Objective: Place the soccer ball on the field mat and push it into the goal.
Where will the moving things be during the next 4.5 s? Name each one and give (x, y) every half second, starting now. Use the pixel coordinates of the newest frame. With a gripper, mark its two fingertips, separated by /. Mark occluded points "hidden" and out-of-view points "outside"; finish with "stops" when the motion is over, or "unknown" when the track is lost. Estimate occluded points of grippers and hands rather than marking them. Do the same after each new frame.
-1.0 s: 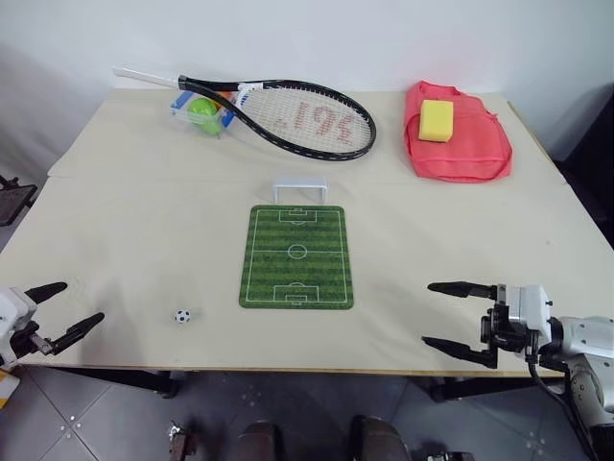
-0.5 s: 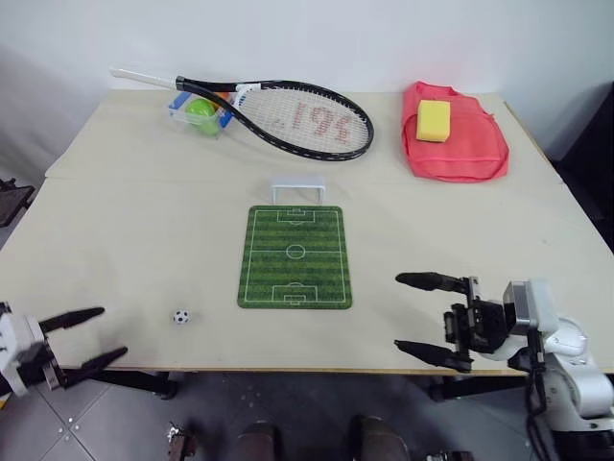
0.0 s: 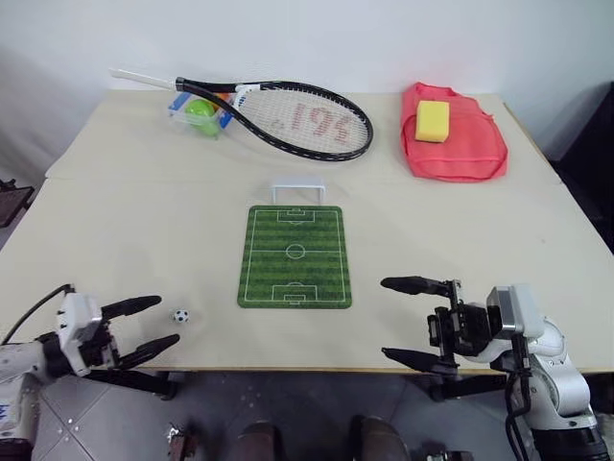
miniature soccer ball: (180, 316) (184, 314) (269, 271) (302, 284) (301, 286) (302, 285) (302, 286) (303, 286) (304, 286) (304, 274)
left gripper: (161, 299)/(179, 337) (190, 306)/(198, 318) (274, 262)/(279, 279) (308, 279)/(313, 294) (307, 277)/(313, 306) (304, 289)/(309, 319) (300, 311)/(303, 330) (295, 332)/(298, 342) (309, 307)/(310, 314) (319, 278)/(321, 282)
right gripper: (381, 282)/(381, 350) (386, 297)/(385, 362) (439, 289)/(432, 349) (451, 298)/(437, 352) (444, 304)/(429, 359) (437, 297)/(424, 352) (432, 284)/(420, 339) (427, 271)/(417, 326) (452, 276)/(434, 325) (470, 280)/(445, 323)

